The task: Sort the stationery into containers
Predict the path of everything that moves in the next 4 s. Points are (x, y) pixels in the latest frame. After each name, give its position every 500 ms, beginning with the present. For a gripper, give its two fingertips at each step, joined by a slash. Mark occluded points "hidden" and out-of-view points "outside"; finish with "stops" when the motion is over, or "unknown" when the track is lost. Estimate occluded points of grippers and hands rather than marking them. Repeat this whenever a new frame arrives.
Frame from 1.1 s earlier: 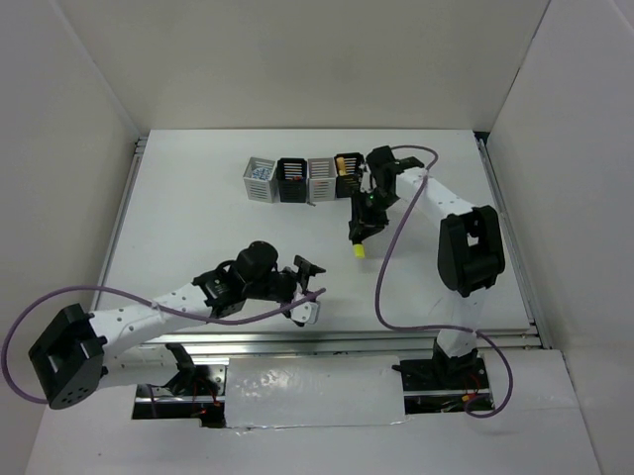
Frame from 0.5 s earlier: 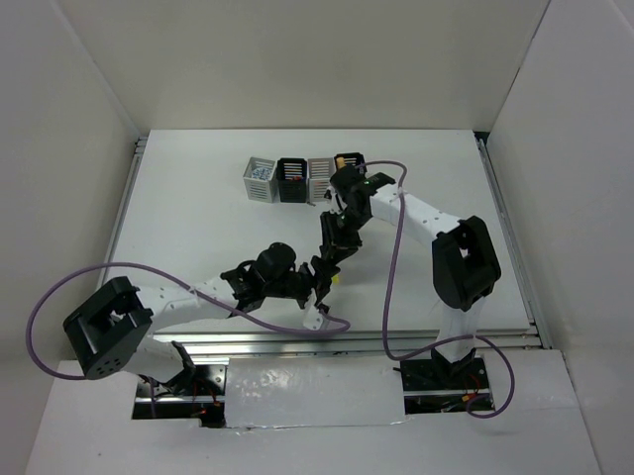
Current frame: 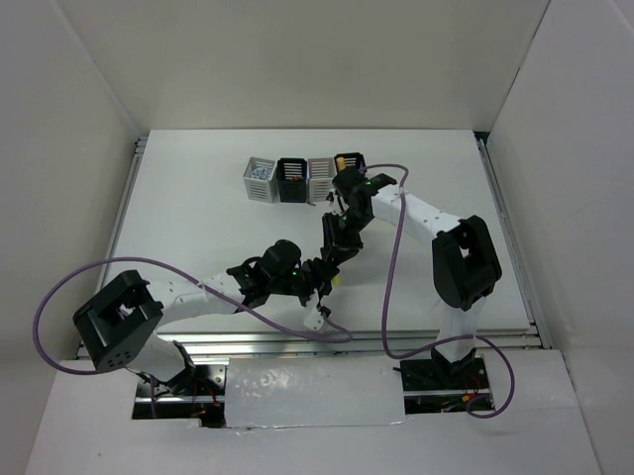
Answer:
black highlighter with yellow cap: (330, 266) (331, 272) (332, 220) (332, 168) (330, 147) (322, 150) (321, 161) (322, 168) (322, 172)
robot's left gripper: (339, 271)/(334, 279) (340, 279)/(337, 284) (313, 136)/(318, 141) (318, 114)/(323, 115) (331, 136)/(336, 139) (322, 138)/(327, 141) (313, 138)/(332, 147) (244, 101)/(273, 105) (159, 203)/(190, 198)
robot's right gripper: (324, 265)/(332, 266) (330, 248)/(345, 252) (398, 190)/(409, 196) (400, 203)/(411, 209) (402, 205)/(413, 211) (402, 205)/(413, 211) (401, 204)/(415, 212) (416, 200)/(433, 207) (425, 211)/(454, 217)

